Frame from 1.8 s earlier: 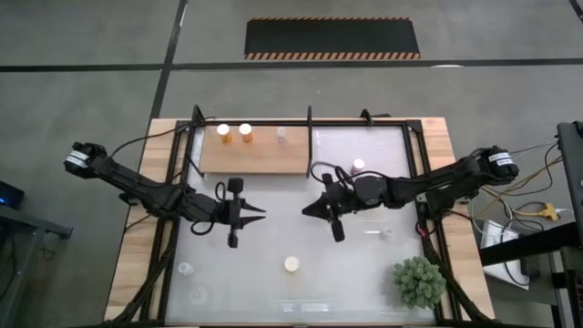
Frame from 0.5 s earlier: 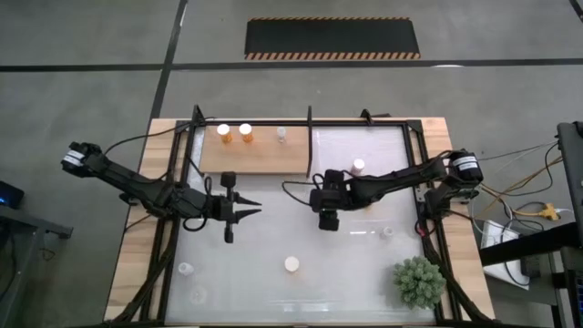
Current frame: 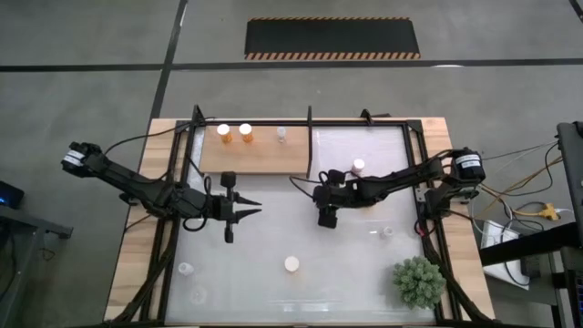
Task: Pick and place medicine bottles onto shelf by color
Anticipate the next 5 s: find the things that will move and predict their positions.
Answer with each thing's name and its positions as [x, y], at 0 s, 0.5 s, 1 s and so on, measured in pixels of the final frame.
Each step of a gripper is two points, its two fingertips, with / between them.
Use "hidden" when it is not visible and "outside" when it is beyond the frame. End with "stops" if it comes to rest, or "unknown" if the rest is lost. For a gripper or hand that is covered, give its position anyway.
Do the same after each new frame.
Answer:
robot's left gripper: [261, 205]/[261, 208] [259, 203]/[259, 206] [245, 194]/[245, 198] [239, 189]/[239, 192] [239, 189]/[240, 193] [240, 190]/[240, 193] [240, 190]/[240, 193] [240, 190]/[241, 194] [242, 191]/[242, 195] [242, 191]/[242, 195] [247, 211]/[247, 214]
robot's right gripper: [313, 204]/[316, 192] [307, 208]/[308, 202] [282, 212]/[284, 204] [258, 171]/[261, 164] [268, 160]/[271, 154] [269, 160]/[274, 151] [270, 153]/[273, 146] [274, 154]/[274, 154] [280, 151]/[280, 150] [279, 151]/[279, 151] [290, 207]/[290, 207]

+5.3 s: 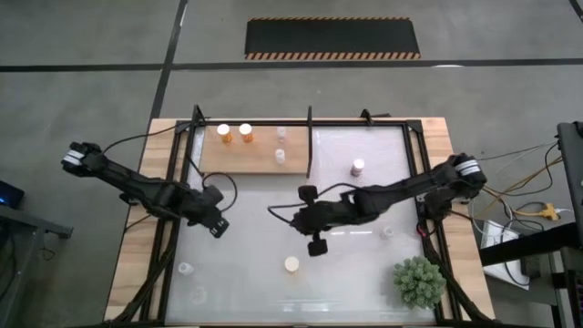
robot's left gripper: [221, 217]/[223, 219] [211, 230]/[213, 233] [196, 219]/[207, 225] [194, 214]/[205, 220] [197, 215]/[205, 219] [205, 217]/[210, 220] [248, 188]/[252, 193] [262, 146]/[264, 151] [259, 140]/[262, 145] stops
robot's right gripper: [288, 224]/[288, 223] [298, 227]/[298, 227] [318, 215]/[318, 215] stops

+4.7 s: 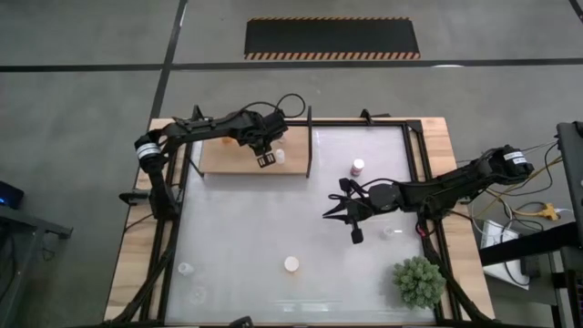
robot's left gripper: [261, 140]/[263, 145] [261, 139]/[264, 147] [255, 138]/[259, 147] [262, 190]/[267, 200] [238, 255]/[243, 265] [189, 258]/[202, 271] [178, 263]/[192, 275] [178, 262]/[189, 275] [181, 266]/[187, 274] [200, 271]/[204, 277] [243, 224]/[244, 232]

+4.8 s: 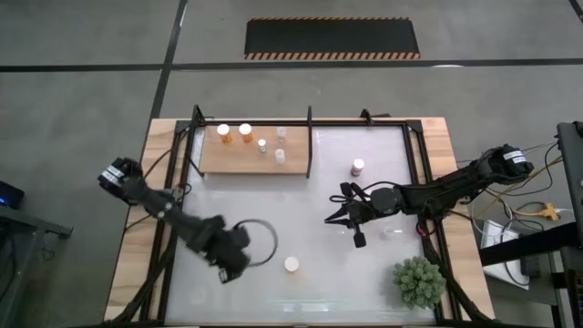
robot's left gripper: [229, 249]/[232, 257] [246, 177]/[247, 185] [230, 144]/[234, 150] [232, 146]/[235, 151] [230, 144]/[233, 150] [228, 143]/[234, 151] [223, 142]/[229, 150] [258, 177]/[261, 187] [264, 197]/[265, 209] stops
robot's right gripper: [324, 222]/[324, 221] [324, 222]/[324, 221] [324, 222]/[324, 221] [324, 222]/[324, 221] [324, 222]/[324, 222] [324, 222]/[324, 222] [324, 222]/[324, 222] [321, 229]/[321, 229] [303, 256]/[300, 243] [291, 272]/[287, 254] [291, 273]/[288, 256]

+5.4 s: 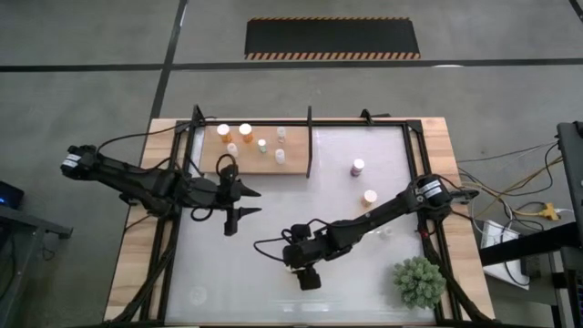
orange bottle with white cap: [291, 265] [291, 264] [283, 242] [271, 206] [259, 170] [255, 157] [259, 158] stops
robot's left gripper: [261, 195]/[261, 207] [261, 196]/[261, 208] [259, 195]/[259, 207] [252, 187]/[252, 201] [228, 171]/[228, 185] [225, 169]/[225, 184] [225, 169]/[225, 184] [225, 169]/[225, 184] [229, 172]/[229, 186] [256, 179]/[258, 192] [270, 157]/[270, 157]
robot's right gripper: [291, 273]/[288, 256] [289, 272]/[287, 257] [288, 267]/[286, 255] [268, 219]/[268, 207] [256, 171]/[259, 162] [254, 158]/[257, 149] [258, 161]/[261, 153] [258, 163]/[262, 153] [261, 159]/[265, 145] [281, 185]/[282, 176] [287, 210]/[287, 206]

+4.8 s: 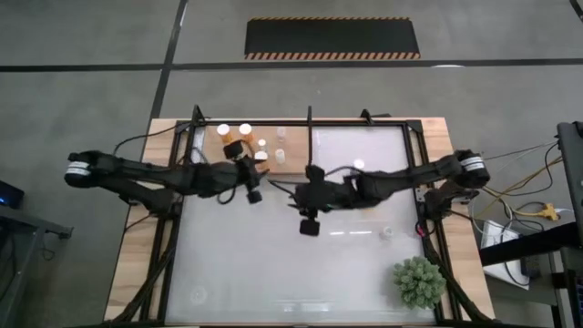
robot's left gripper: [266, 160]/[269, 168] [269, 155]/[269, 155] [267, 152]/[267, 152] [268, 151]/[268, 151] [267, 151]/[267, 151] [264, 143]/[264, 143] [264, 149]/[264, 149] [261, 148]/[261, 148] [262, 140]/[262, 140] [265, 149]/[265, 149] [266, 147]/[266, 147]
robot's right gripper: [287, 202]/[288, 197] [289, 212]/[290, 210] [291, 212]/[291, 211] stops

